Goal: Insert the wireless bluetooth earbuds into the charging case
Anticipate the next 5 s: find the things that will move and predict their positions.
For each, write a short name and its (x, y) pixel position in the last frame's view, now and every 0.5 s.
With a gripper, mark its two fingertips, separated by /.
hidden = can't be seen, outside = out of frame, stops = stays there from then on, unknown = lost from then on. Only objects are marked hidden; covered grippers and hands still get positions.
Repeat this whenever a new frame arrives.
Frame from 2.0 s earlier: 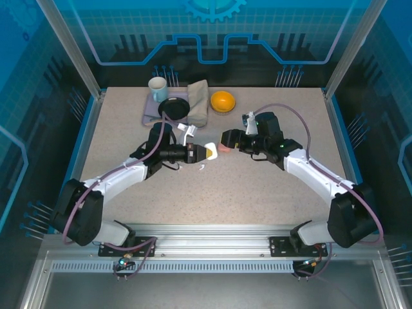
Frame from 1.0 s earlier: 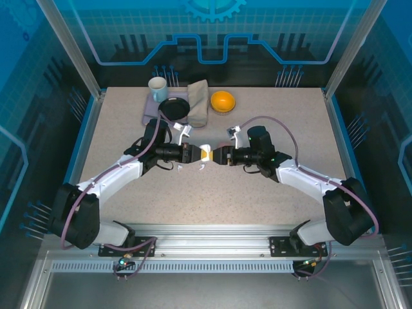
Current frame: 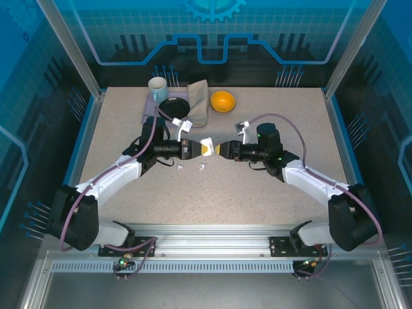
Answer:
white charging case: (207, 147) (206, 145) (207, 142) (210, 135) (214, 137) (210, 149) (210, 150) (210, 150) (198, 145) (170, 123) (142, 114)
robot's left gripper: (204, 149)/(206, 149) (204, 148)/(206, 148) (204, 147)/(206, 147) (196, 140)/(205, 143) (200, 140)/(203, 143) (207, 151)/(209, 151) (210, 154)/(212, 154) (211, 155)/(211, 155) (200, 154)/(202, 154) (172, 123)/(176, 124) (140, 114)/(146, 113)
robot's right gripper: (216, 149)/(221, 150) (211, 148)/(214, 149) (211, 148)/(211, 148) (217, 135)/(217, 135) (223, 137)/(223, 137) (217, 148)/(217, 148) (215, 148)/(215, 148) (216, 148)/(216, 148) (222, 135)/(231, 129) (196, 155)/(209, 154) (175, 157)/(190, 158)

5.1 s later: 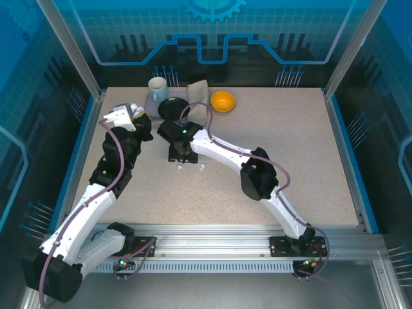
white charging case: (136, 113) (134, 114) (133, 114) (133, 115) (133, 115) (133, 116) (133, 116) (134, 116) (135, 117) (144, 118) (163, 124)
robot's left gripper: (138, 114)/(143, 113) (135, 115)/(140, 113) (135, 116)/(140, 114) (134, 116)/(139, 115) (134, 118)/(139, 116) (135, 118)/(139, 116) (135, 118)/(139, 116) (135, 118)/(139, 116) (137, 118)/(142, 117) (146, 120)/(151, 119) (166, 126)/(170, 128)
robot's right gripper: (176, 159)/(190, 160) (175, 160)/(187, 161) (176, 165)/(187, 166) (177, 166)/(186, 167) (178, 166)/(186, 167) (178, 167)/(185, 167) (177, 168)/(184, 169) (179, 168)/(184, 169) (183, 169)/(187, 169) (189, 157)/(193, 157) (207, 131)/(211, 131)

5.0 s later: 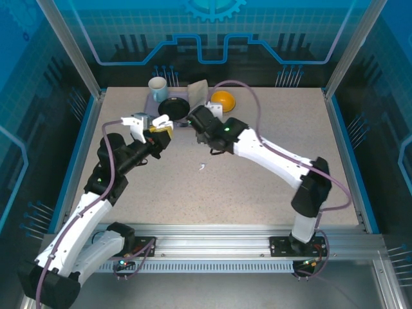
white charging case: (163, 124) (180, 128) (194, 128) (196, 116) (200, 112) (202, 112) (202, 111) (203, 111) (203, 113) (202, 127) (198, 138)
white earbud: hidden hidden hidden (198, 114) (200, 111) (200, 111) (199, 110) (200, 111) (199, 116) (205, 129) (223, 147)
robot's left gripper: (166, 127)/(170, 128) (191, 138)/(195, 142) (196, 130)/(199, 134) (201, 117)/(205, 121) (205, 112)/(208, 117) (207, 113)/(211, 118) (207, 113)/(211, 118) (207, 114)/(211, 119) (206, 114)/(210, 118) (205, 130)/(209, 133) (198, 140)/(203, 143)
robot's right gripper: (207, 130)/(211, 131) (215, 113)/(220, 113) (209, 112)/(213, 111) (202, 112)/(204, 111) (203, 111)/(206, 109) (202, 112)/(205, 110) (201, 111)/(204, 110) (202, 112)/(205, 111) (204, 116)/(204, 115) (211, 130)/(211, 130) (228, 147)/(228, 147)

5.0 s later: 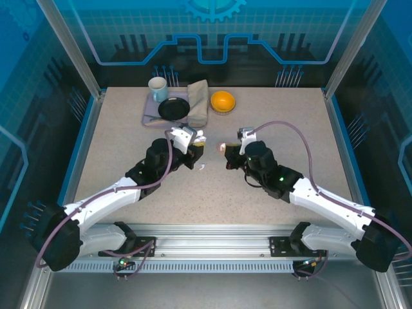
white charging case: (198, 138) (183, 131) (181, 130) (178, 128) stops
white earbud: (223, 147) hidden hidden (221, 178) hidden hidden hidden hidden hidden (223, 176) (225, 175)
robot's left gripper: (199, 140)/(203, 143) (185, 134)/(189, 136) (182, 133)/(186, 135) (179, 132)/(184, 134) (176, 129)/(181, 130) stops
robot's right gripper: (227, 146)/(228, 146) (230, 171)/(230, 171) (224, 176)/(227, 174) (218, 169)/(235, 173) (218, 171)/(231, 183) (220, 169)/(229, 181) (222, 173)/(229, 183) (222, 174)/(228, 182) (222, 175)/(227, 180) (223, 174)/(228, 176) (223, 172)/(229, 174)

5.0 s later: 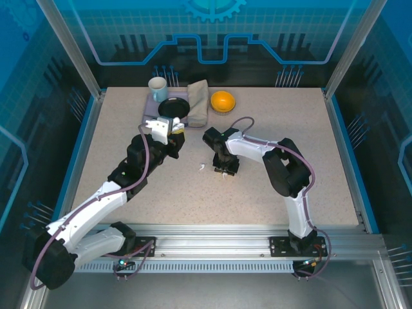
white charging case: (176, 126) (176, 126) (176, 126) (180, 130) (189, 137) (200, 133) (202, 124) (203, 119) (204, 118) stops
white earbud: (225, 175) (225, 174) (227, 170) hidden hidden hidden (205, 116) (203, 117) (203, 117) hidden hidden
robot's left gripper: (177, 128)/(182, 130) (177, 128)/(182, 130) (177, 128)/(181, 129) (180, 131)/(185, 133) (191, 142)/(194, 145) (203, 136)/(207, 139) (209, 124)/(213, 128) (210, 119)/(213, 124) stops
robot's right gripper: (223, 172)/(229, 174) (224, 172)/(228, 173) (225, 171)/(229, 172) (230, 152)/(233, 154) (227, 129)/(231, 131) (215, 110)/(218, 110) (210, 105)/(214, 105) (207, 111)/(211, 110) (208, 110)/(211, 110) (207, 111)/(210, 111) (205, 113)/(209, 113)

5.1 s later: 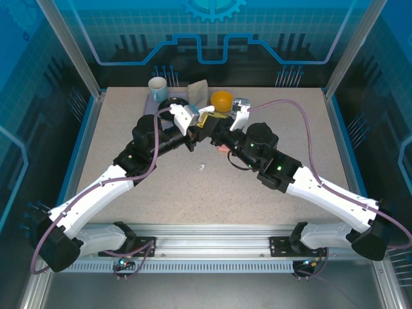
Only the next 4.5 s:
white charging case: (205, 116) (205, 117) (198, 129) (185, 130) (168, 124) (162, 121) (160, 120) stops
white earbud: hidden hidden hidden (188, 131) (171, 124) (166, 121) (163, 120) stops
robot's left gripper: (208, 117)/(212, 121) (208, 118)/(212, 122) (205, 130)/(208, 134) (183, 132)/(188, 135) (170, 124)/(175, 127) (164, 122)/(170, 125) stops
robot's right gripper: (206, 115)/(209, 115) (202, 116)/(210, 115) (202, 116)/(212, 117) (219, 121)/(233, 126) (208, 158)/(223, 160) (195, 159)/(209, 161) (199, 165)/(209, 166) stops

